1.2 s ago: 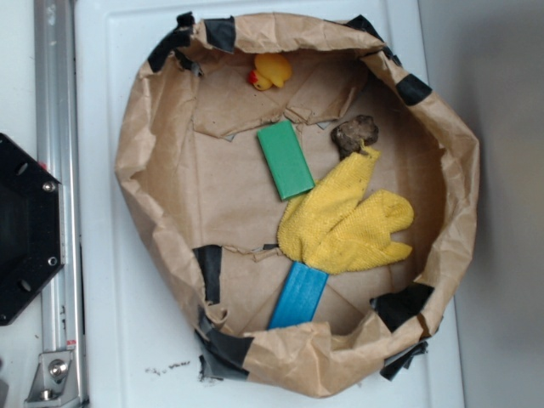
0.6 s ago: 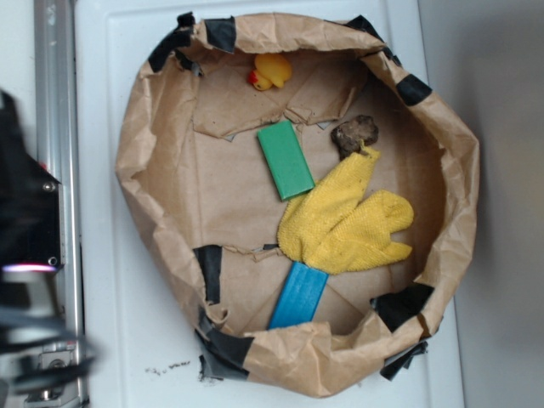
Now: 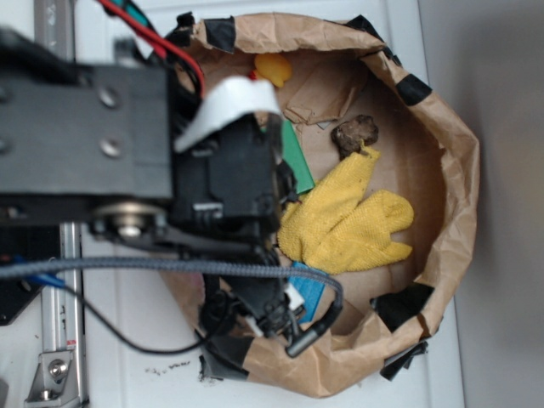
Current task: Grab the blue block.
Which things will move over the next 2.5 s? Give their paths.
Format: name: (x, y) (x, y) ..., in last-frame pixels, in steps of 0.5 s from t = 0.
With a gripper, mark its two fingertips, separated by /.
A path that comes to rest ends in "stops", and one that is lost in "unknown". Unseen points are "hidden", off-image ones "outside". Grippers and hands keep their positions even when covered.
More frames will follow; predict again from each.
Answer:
blue block: (298, 299) (298, 299) (298, 299) (298, 302) (288, 290) (277, 277)
black robot gripper: (259, 157)/(255, 234) (286, 157)/(286, 234) (311, 194)/(303, 265) (337, 226)/(322, 292) (339, 215)/(326, 279) (336, 202)/(325, 265)

